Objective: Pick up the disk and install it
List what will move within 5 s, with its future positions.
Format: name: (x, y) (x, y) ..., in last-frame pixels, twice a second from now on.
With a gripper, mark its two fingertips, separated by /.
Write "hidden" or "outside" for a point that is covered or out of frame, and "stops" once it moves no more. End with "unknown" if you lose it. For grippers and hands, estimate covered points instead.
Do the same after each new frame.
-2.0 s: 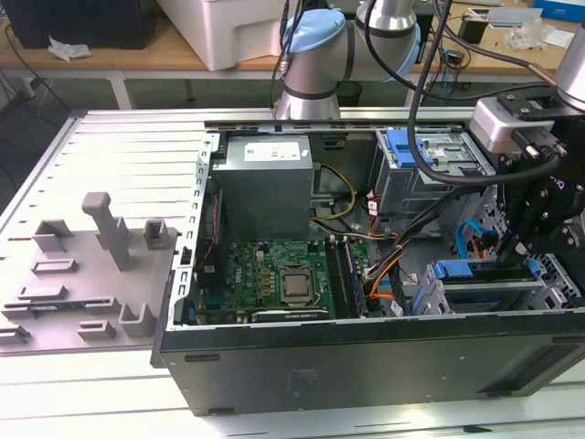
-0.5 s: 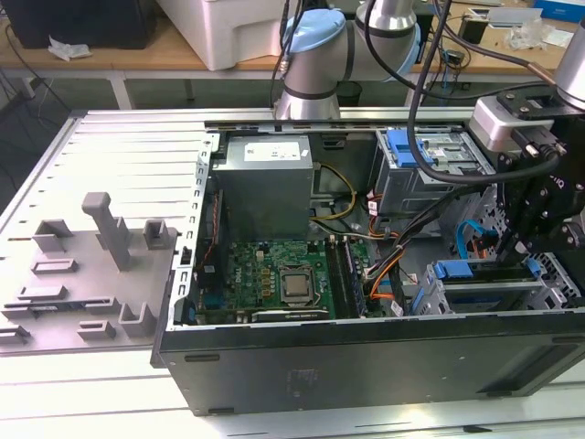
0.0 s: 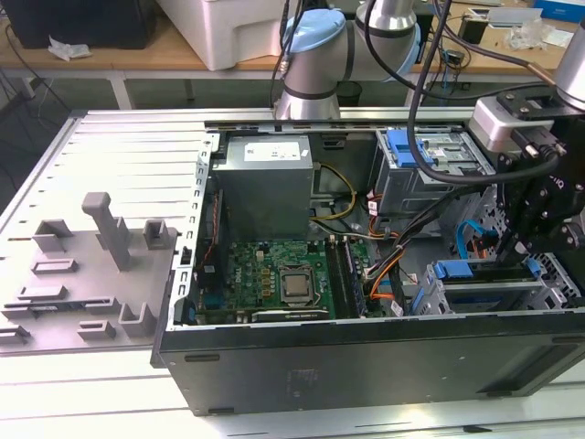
gripper: (508, 251)/(511, 255) (507, 252)/(510, 257) (505, 255)/(508, 260) (505, 255)/(508, 260) (503, 250)/(512, 264) (503, 245)/(515, 264) (505, 243)/(517, 262) (508, 238)/(521, 257) (509, 236)/(522, 255) (510, 234)/(524, 253) (515, 228)/(528, 247)

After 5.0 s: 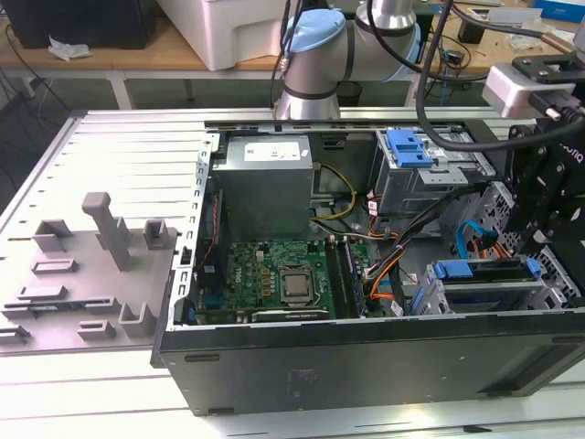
gripper: (515, 228)/(528, 247) (515, 227)/(529, 245) (515, 227)/(529, 245) (515, 227)/(529, 245) (513, 224)/(527, 243) (508, 218)/(521, 236) (500, 219)/(512, 236) (490, 222)/(502, 239) (488, 223)/(500, 241) stops

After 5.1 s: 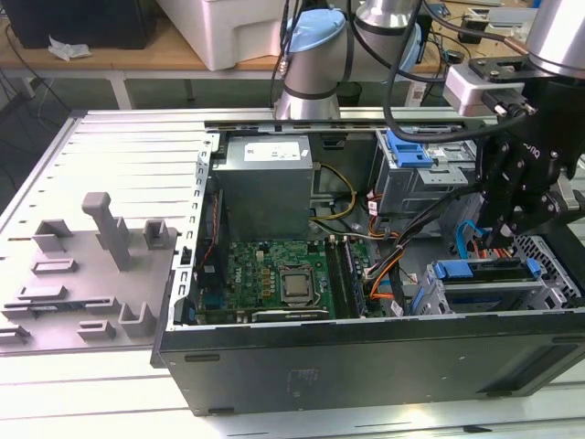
gripper: (487, 224)/(498, 242) (486, 225)/(498, 242) (486, 225)/(497, 243) (485, 225)/(496, 243) (485, 226)/(495, 243) (488, 233)/(491, 237) (488, 233)/(491, 237) (488, 233)/(491, 237) (489, 233)/(492, 238) (491, 237)/(494, 241) (493, 241)/(496, 245)

